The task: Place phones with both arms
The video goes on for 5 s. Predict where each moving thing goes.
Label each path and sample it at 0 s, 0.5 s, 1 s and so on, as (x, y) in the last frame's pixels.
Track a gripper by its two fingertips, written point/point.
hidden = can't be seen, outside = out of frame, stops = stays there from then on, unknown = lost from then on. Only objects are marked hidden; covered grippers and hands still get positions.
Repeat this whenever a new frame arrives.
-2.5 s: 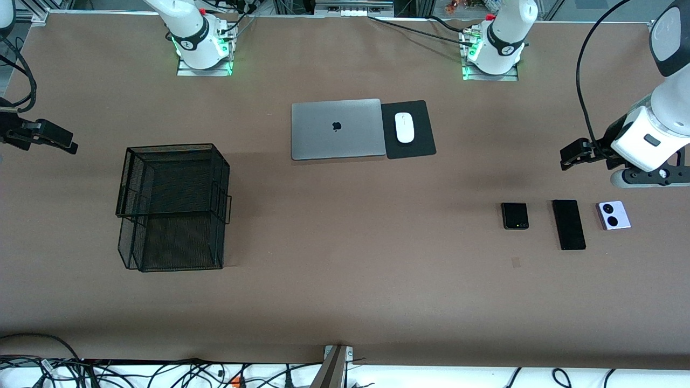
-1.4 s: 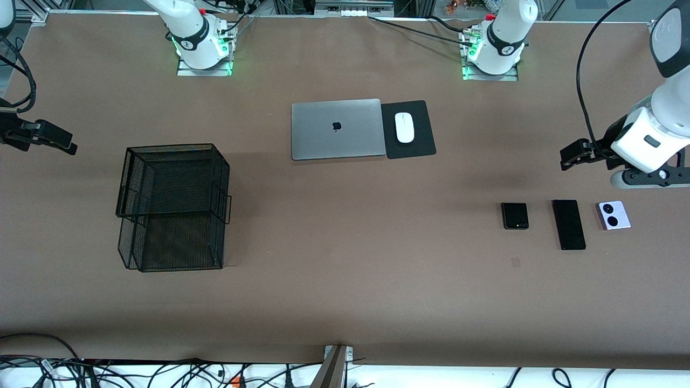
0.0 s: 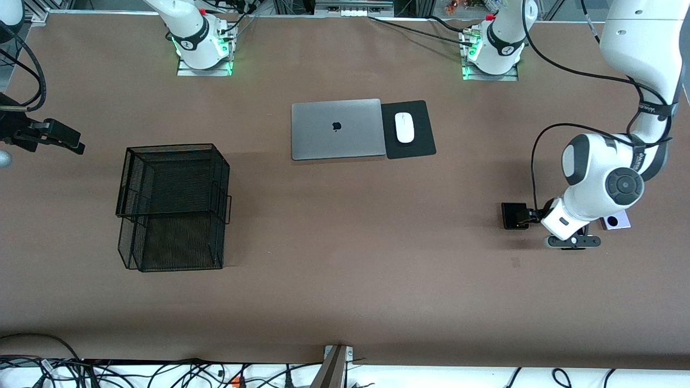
small black folded phone: (515, 216) (515, 216) (515, 216) (515, 216) (513, 216) (488, 218) (409, 204) (369, 198) (346, 194) stops
robot's left gripper: (522, 221)/(552, 221) (514, 221)/(542, 221) (506, 217)/(533, 217) (502, 216)/(530, 217) (502, 214)/(525, 215) (482, 218)/(506, 220) (397, 203)/(423, 204) (336, 186)/(359, 187) (335, 191)/(357, 192) (328, 191)/(356, 193) (351, 180)/(384, 179)
robot's right gripper: (37, 148)/(81, 151) (39, 147)/(83, 150) (40, 146)/(83, 148) (40, 145)/(83, 148) (40, 145)/(83, 148) (40, 146)/(83, 148) (41, 146)/(84, 149) (41, 146)/(85, 149) (43, 147)/(86, 150) (46, 152)/(89, 155) (75, 172)/(116, 173)

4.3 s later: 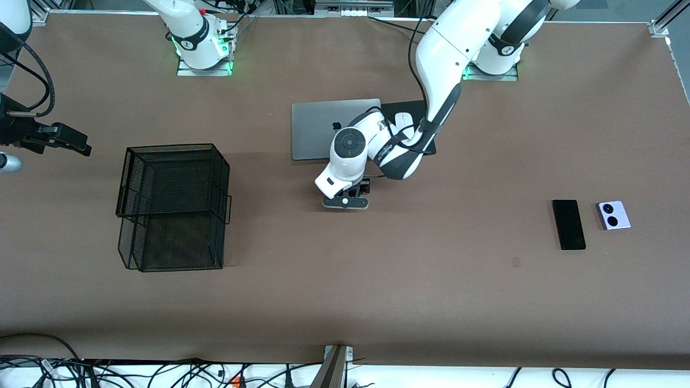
robot's left gripper: (331, 191)/(356, 192) (334, 189)/(363, 189) (395, 173)/(432, 168) (517, 168)/(560, 165) (563, 168)/(606, 164) (596, 155)/(640, 149) (588, 135)/(631, 135) stops
robot's right gripper: (45, 150)/(87, 152) (57, 162)/(99, 163) (117, 182)/(156, 183) (206, 185)/(243, 187) (296, 174)/(329, 178) (324, 169)/(354, 173) (329, 175)/(357, 178) (331, 180)/(359, 183) (331, 184)/(358, 185) (334, 185)/(356, 186) (331, 188)/(354, 190)

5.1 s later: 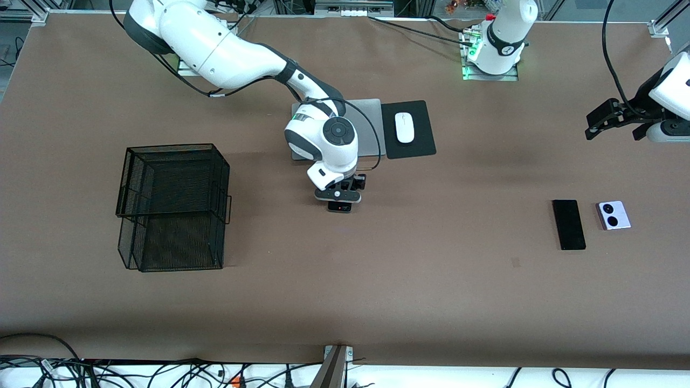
small black folded phone: (340, 199) (336, 187) (285, 182) (204, 181) (136, 182) (123, 185) (135, 189) (143, 193) stops
robot's left gripper: (588, 136)/(632, 136) (588, 136)/(632, 135) (586, 135)/(630, 135) (586, 134)/(630, 135) (585, 134)/(629, 134) (585, 134)/(629, 134) (580, 135)/(624, 135) (578, 136)/(621, 136) (584, 154)/(623, 152) (570, 192)/(604, 189) (564, 214)/(593, 214)
robot's right gripper: (330, 188)/(352, 191) (328, 172)/(354, 176) (277, 161)/(307, 164) (181, 168)/(214, 168) (116, 168)/(149, 167) (110, 174)/(139, 172) (128, 186)/(155, 185) (131, 185)/(158, 183) (131, 181)/(157, 180) (118, 182)/(150, 181) (94, 177)/(131, 176)

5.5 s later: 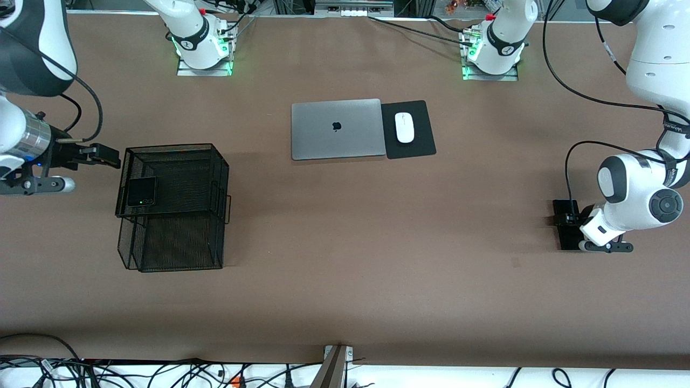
long black smartphone: (568, 224) (570, 226) (550, 223) (465, 207) (394, 200) (372, 200) stops
robot's left gripper: (556, 222)/(585, 223) (558, 224)/(581, 226) (549, 218)/(575, 223) (455, 203)/(481, 209) (379, 200)/(402, 201) (359, 199)/(380, 197) (355, 201)/(383, 199) (385, 204)/(417, 199) (478, 178)/(517, 176) (547, 164)/(590, 165) (593, 164)/(637, 164)
robot's right gripper: (78, 166)/(117, 165) (72, 163)/(112, 163) (65, 163)/(106, 163) (60, 161)/(101, 163) (60, 160)/(101, 162) (62, 160)/(103, 161) (73, 162)/(114, 163) (113, 176)/(152, 176) (187, 184)/(223, 185) (283, 178)/(316, 179) (341, 171)/(372, 171)

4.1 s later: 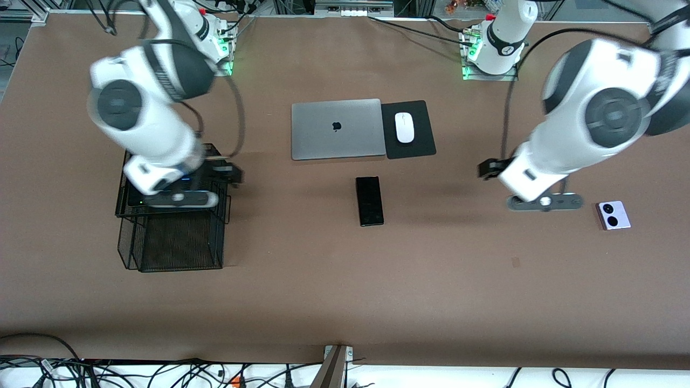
long black smartphone: (370, 200) (370, 200) (370, 200) (370, 200) (370, 200) (370, 200) (370, 200) (369, 201) (367, 201) (365, 199) (354, 189)
robot's left gripper: (488, 175)/(528, 174) (553, 164)/(596, 165) (598, 166)/(643, 165) (604, 152)/(649, 149) (598, 150)/(642, 147) (595, 149)/(639, 147) stops
robot's right gripper: (199, 185)/(235, 185) (292, 177)/(325, 178) (345, 171)/(375, 170) (353, 182)/(381, 179) (354, 195)/(381, 191) (354, 196)/(382, 192) (354, 195)/(381, 193) (357, 195)/(379, 194) (356, 195)/(379, 194) (352, 191)/(375, 191) (348, 176)/(373, 177)

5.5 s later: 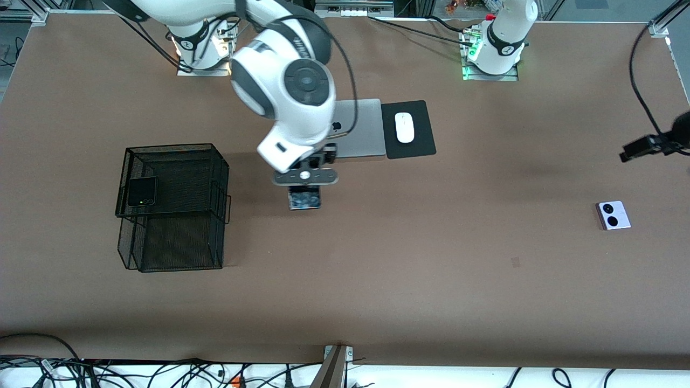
long black smartphone: (305, 179) (211, 183) (172, 176) (181, 170) (186, 175) stops
lavender folded phone: (613, 216) (613, 216) (613, 216) (613, 216) (613, 216) (613, 215) (612, 215) (604, 212) (535, 207) (434, 200) (378, 191)
robot's left gripper: (625, 159)/(663, 151) (654, 190)/(684, 180) (631, 218)/(660, 216) (618, 218)/(646, 218) (605, 217)/(631, 217) (599, 216)/(624, 216) (599, 217)/(621, 216) (599, 212)/(624, 213) (528, 215)/(557, 215) (419, 199)/(446, 201) (357, 187)/(381, 190)
robot's right gripper: (284, 166)/(314, 166) (189, 174)/(222, 171) (151, 165)/(180, 162) (168, 160)/(193, 158) (172, 166)/(197, 165) (165, 170)/(195, 169) (147, 167)/(180, 166) (117, 157)/(154, 156) (96, 149)/(136, 149) (94, 149)/(134, 149) (88, 149)/(128, 150)

